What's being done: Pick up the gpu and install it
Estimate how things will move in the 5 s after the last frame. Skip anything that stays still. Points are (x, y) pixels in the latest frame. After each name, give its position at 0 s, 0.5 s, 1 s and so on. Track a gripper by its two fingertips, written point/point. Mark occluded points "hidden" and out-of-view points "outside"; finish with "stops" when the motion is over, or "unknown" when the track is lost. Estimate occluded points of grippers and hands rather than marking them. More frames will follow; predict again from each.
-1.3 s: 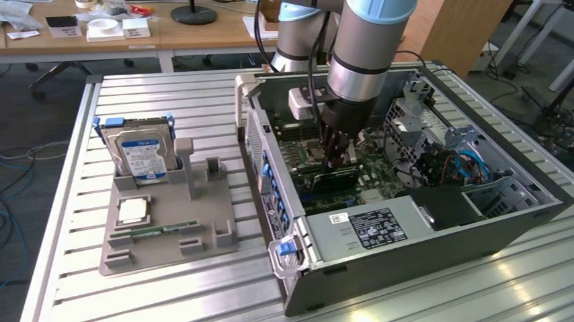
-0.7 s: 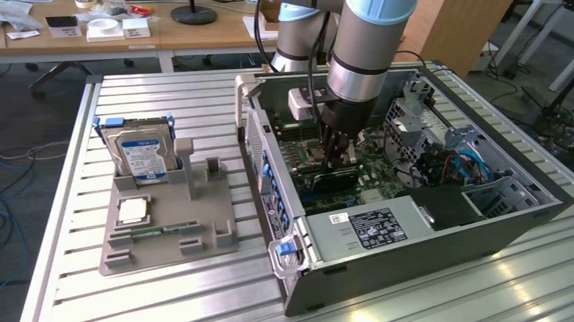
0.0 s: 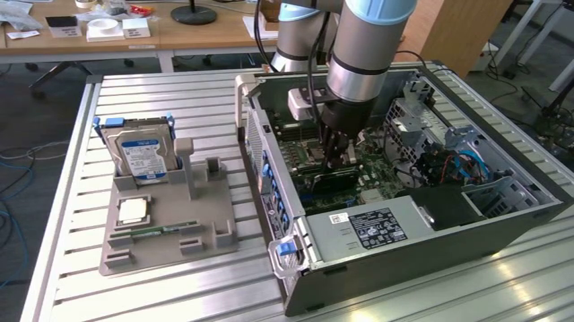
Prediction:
gripper: (327, 169)/(327, 170) (326, 169)/(327, 170) (326, 169)/(327, 170) (326, 169)/(327, 170) (327, 169)/(327, 169) (328, 166)/(328, 166) (329, 163)/(329, 163) (330, 158)/(330, 159) (331, 153)/(332, 154) (333, 148)/(333, 148) (334, 144)/(335, 144)

